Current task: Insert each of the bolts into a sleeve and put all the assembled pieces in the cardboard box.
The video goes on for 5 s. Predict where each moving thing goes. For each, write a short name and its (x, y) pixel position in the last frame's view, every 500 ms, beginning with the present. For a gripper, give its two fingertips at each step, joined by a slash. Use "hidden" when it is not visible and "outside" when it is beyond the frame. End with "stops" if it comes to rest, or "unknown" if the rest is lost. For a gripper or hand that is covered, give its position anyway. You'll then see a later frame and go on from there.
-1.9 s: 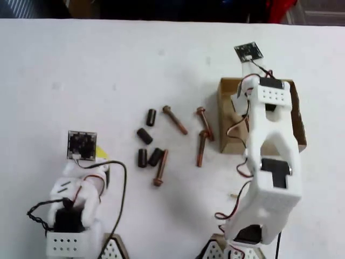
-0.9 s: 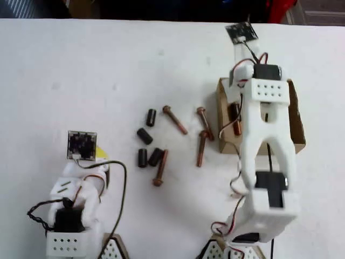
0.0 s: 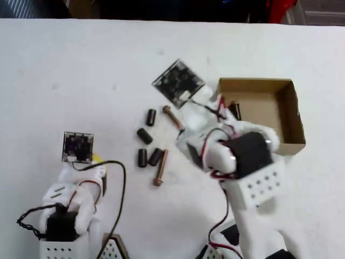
left gripper: (92, 152)/(86, 151) (79, 149)/(73, 151) (71, 150)/(65, 152) (70, 150)/(64, 152) (70, 151)/(64, 152) (71, 151)/(65, 153) (71, 151)/(65, 153) (71, 151)/(65, 153) (72, 150)/(66, 151) (72, 149)/(66, 150) (78, 149)/(72, 150)
right gripper: (187, 136)/(202, 125) (174, 146)/(188, 136) (153, 138)/(166, 128) (142, 138)/(155, 128) (140, 139)/(153, 129) (139, 140)/(151, 131) (141, 137)/(150, 131) (143, 133)/(151, 127) (152, 120)/(162, 113) (176, 129)/(187, 122) (196, 138)/(207, 132)

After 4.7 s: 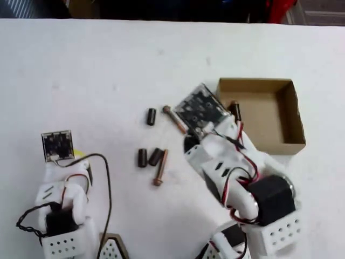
black sleeve: hidden hidden hidden (219, 140) (218, 134) (219, 134) (219, 133) (220, 133) (223, 133) stops
left gripper: (72, 148)/(66, 150) (81, 149)/(75, 150) (86, 151)/(80, 151) (86, 155)/(80, 155) (87, 155)/(80, 153) (112, 156)/(106, 152) (140, 160)/(131, 153) (161, 166)/(148, 159) (164, 170)/(150, 163) (166, 173)/(152, 166) (165, 176)/(152, 169)
right gripper: (189, 135)/(199, 128) (201, 140)/(212, 135) (209, 143)/(221, 139) (211, 140)/(224, 137) (211, 135)/(224, 132) (212, 134)/(225, 131) (212, 133)/(225, 130) (213, 133)/(226, 130) (216, 133)/(229, 130) stops

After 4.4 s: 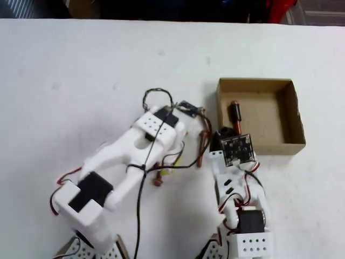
copper bolt: (161, 168) (160, 169) (160, 169) (160, 170) (159, 170) hidden hidden (133, 146) (106, 134) hidden hidden
left gripper: (166, 173)/(152, 166) (166, 176)/(152, 169) (165, 179)/(152, 171) (164, 182)/(153, 174) (161, 182)/(154, 178) (159, 192)/(153, 187) (159, 186)/(153, 181) (122, 158)/(119, 151) (89, 148)/(87, 140) (92, 150)/(92, 142) (95, 152)/(95, 144)

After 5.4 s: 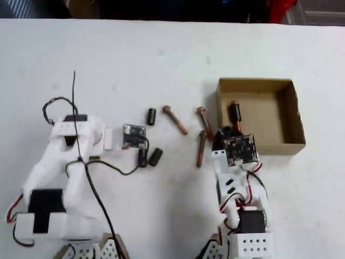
left gripper: (95, 154)/(95, 144) (95, 155)/(95, 141) (93, 148)/(91, 135) (92, 142)/(88, 129) (93, 137)/(86, 125) (105, 138)/(94, 132) (116, 140)/(102, 138) (116, 141)/(104, 144) (115, 143)/(105, 151) (112, 144)/(103, 152) (110, 145)/(102, 153)

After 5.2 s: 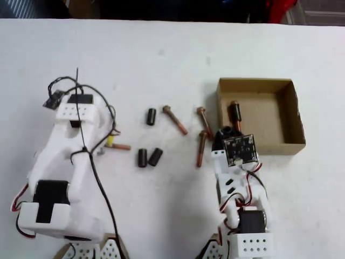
left gripper: (109, 145)/(101, 153) (109, 145)/(101, 153) (109, 145)/(101, 153) (109, 145)/(102, 153) (110, 145)/(103, 153) (111, 144)/(104, 152) (111, 144)/(105, 152) (111, 144)/(105, 151) (111, 144)/(105, 150) (113, 142)/(108, 148) (115, 146)/(108, 147)

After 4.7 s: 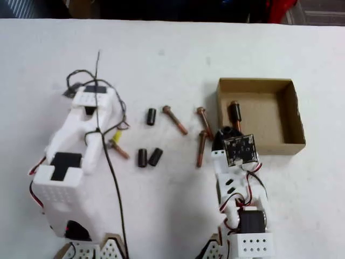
black sleeve: (227, 132) (227, 132) (227, 132) (227, 132) (226, 132) (225, 132) (221, 133) (212, 135) (179, 142) (159, 147) (154, 147)
copper bolt: (115, 146) (110, 150) (111, 150) (111, 151) (112, 152) (114, 153) (117, 148) (115, 135) (105, 133) (106, 113) (116, 107)
left gripper: (114, 141)/(109, 147) (116, 148)/(107, 147) (115, 149)/(107, 147) (116, 150)/(108, 147) (118, 150)/(109, 148) (120, 151)/(111, 148) (123, 145)/(115, 142) (122, 131)/(114, 128) (113, 127)/(104, 125) (113, 112)/(104, 111) (123, 106)/(112, 105)
right gripper: (219, 131)/(233, 129) (219, 131)/(233, 129) (219, 131)/(233, 129) (219, 131)/(233, 129) (218, 131)/(232, 129) (217, 132)/(231, 129) (213, 133)/(227, 130) (202, 135)/(217, 130) (171, 141)/(183, 133) (151, 147)/(162, 137) (145, 146)/(156, 136)

